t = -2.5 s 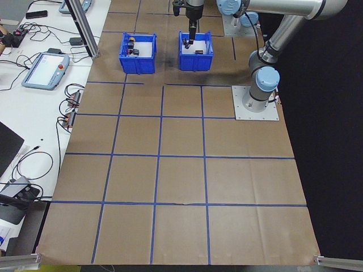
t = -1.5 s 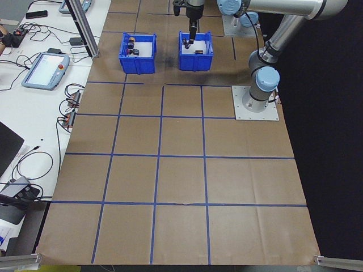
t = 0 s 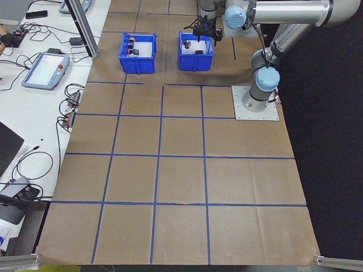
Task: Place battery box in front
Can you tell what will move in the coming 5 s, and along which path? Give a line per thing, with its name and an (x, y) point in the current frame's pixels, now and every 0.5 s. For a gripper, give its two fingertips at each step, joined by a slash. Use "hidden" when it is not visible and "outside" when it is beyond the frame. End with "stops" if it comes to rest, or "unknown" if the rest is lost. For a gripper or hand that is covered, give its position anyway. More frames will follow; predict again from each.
blue bin with push buttons: (138, 53) (138, 53) (138, 53) (138, 53) (138, 53) (137, 52) (136, 50) (133, 42) (128, 24) (135, 13) (141, 3)
blue bin with dark battery parts: (196, 51) (196, 51) (196, 51) (196, 51) (196, 51) (195, 50) (194, 48) (190, 49) (180, 55) (161, 55) (141, 54)
left gripper: outside (142, 22)/(157, 24) (143, 31)/(158, 32) (145, 41)/(160, 42) (146, 47)/(161, 47) (147, 48)/(159, 48) (149, 45)/(156, 45) (148, 35)/(151, 36) (143, 18)/(146, 18) outside outside
right gripper: (199, 42)/(215, 45) (203, 42)/(220, 44) (204, 43)/(220, 44) (203, 45)/(218, 46) (202, 48)/(217, 48) (203, 47)/(215, 48) (206, 45)/(212, 45) (204, 46)/(207, 46) (195, 52)/(199, 52) (176, 53)/(179, 53) (156, 54)/(160, 54)

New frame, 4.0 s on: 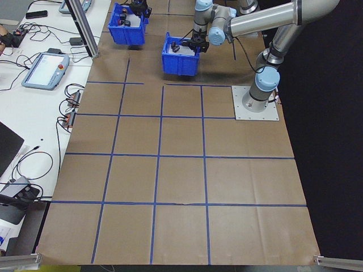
blue bin with push buttons: (128, 24) (134, 14) (141, 3) (153, 2) (167, 3) (170, 3) (171, 2) (175, 10) (180, 20) (184, 28) (186, 35)
blue bin with dark battery parts: (181, 55) (161, 55) (142, 54) (136, 52) stops
left gripper: (143, 18)/(146, 18) outside outside outside outside outside outside outside (193, 12)/(196, 12) (197, 19)/(201, 19) (200, 27)/(204, 27)
right gripper: (196, 52)/(200, 52) (177, 53)/(180, 53) (157, 54)/(160, 54) (150, 51)/(153, 51) (146, 47)/(150, 48) (144, 47)/(152, 48) (142, 47)/(155, 49) (142, 42)/(156, 44) (148, 37)/(160, 39) (163, 40)/(168, 37) (176, 41)/(177, 36)

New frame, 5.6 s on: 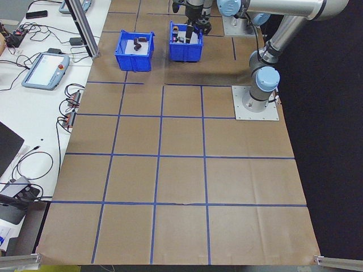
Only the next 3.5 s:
left gripper: (200, 35)/(204, 35) (195, 31)/(203, 32) (190, 28)/(202, 28) outside outside outside outside outside

